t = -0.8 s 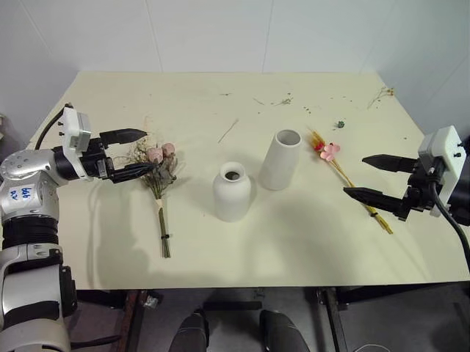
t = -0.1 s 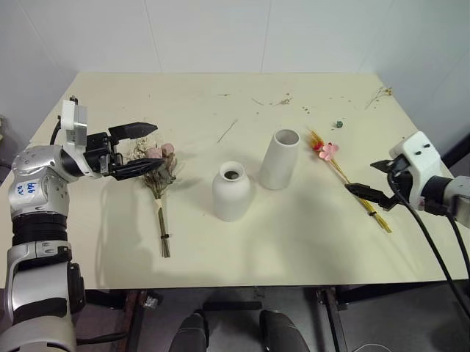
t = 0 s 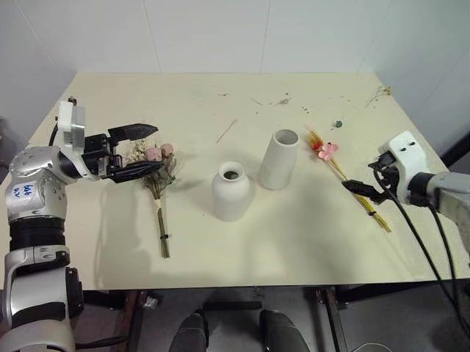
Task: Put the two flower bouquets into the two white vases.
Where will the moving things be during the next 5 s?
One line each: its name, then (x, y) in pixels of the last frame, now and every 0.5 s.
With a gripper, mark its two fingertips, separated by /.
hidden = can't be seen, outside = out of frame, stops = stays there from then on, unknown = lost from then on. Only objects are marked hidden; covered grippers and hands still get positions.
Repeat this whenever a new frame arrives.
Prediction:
yellow wheat bouquet with pink and red flowers: (344, 174) (344, 174) (354, 147) (363, 120) (333, 23) (294, 28) (277, 48) (271, 68) (276, 79) (279, 81) (282, 82)
left gripper: (159, 129)/(164, 164) (148, 114)/(155, 151) (155, 106)/(160, 140) (161, 98)/(166, 130) (166, 107)/(171, 137) (157, 111)/(163, 142) (153, 112)/(160, 143) (152, 112)/(159, 142) (153, 117)/(160, 145) (159, 146)/(165, 164) (165, 175)/(169, 184)
right gripper: (367, 165)/(342, 183) (355, 175)/(334, 184) (363, 153)/(350, 159) (371, 132)/(365, 134) (338, 16)/(331, 16) (297, 28)/(289, 28) (290, 59)/(275, 63) (299, 78)/(274, 90) (313, 87)/(285, 108) (319, 113)/(303, 140) (325, 139)/(322, 171)

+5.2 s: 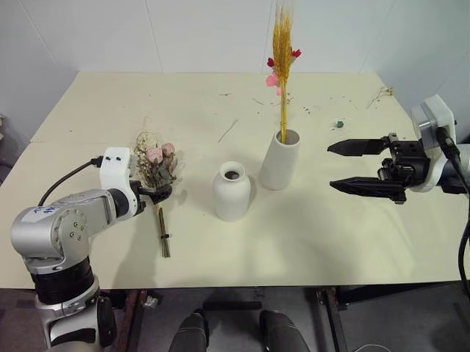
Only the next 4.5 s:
yellow wheat bouquet with pink and red flowers: (283, 83) (284, 83) (286, 84) (289, 84) stops
pink rose bouquet: (157, 182) (156, 175) (155, 166) (169, 56) (221, 46) (249, 59) (263, 79) (269, 112) stops
left gripper: (167, 186)/(171, 191) (161, 189)/(165, 193) (154, 188)/(156, 190) (176, 99)/(179, 103) (230, 87)/(233, 91) (251, 105)/(255, 110) (256, 133)/(259, 139) (241, 131)/(253, 157) (202, 139)/(211, 169) (173, 137)/(181, 166)
right gripper: (327, 150)/(329, 183) (329, 148)/(330, 182) (333, 150)/(332, 185) (343, 147)/(341, 183) (347, 153)/(343, 191) (349, 156)/(343, 194) (351, 154)/(343, 192) (351, 154)/(344, 191) (357, 157)/(349, 194) (369, 160)/(361, 195)

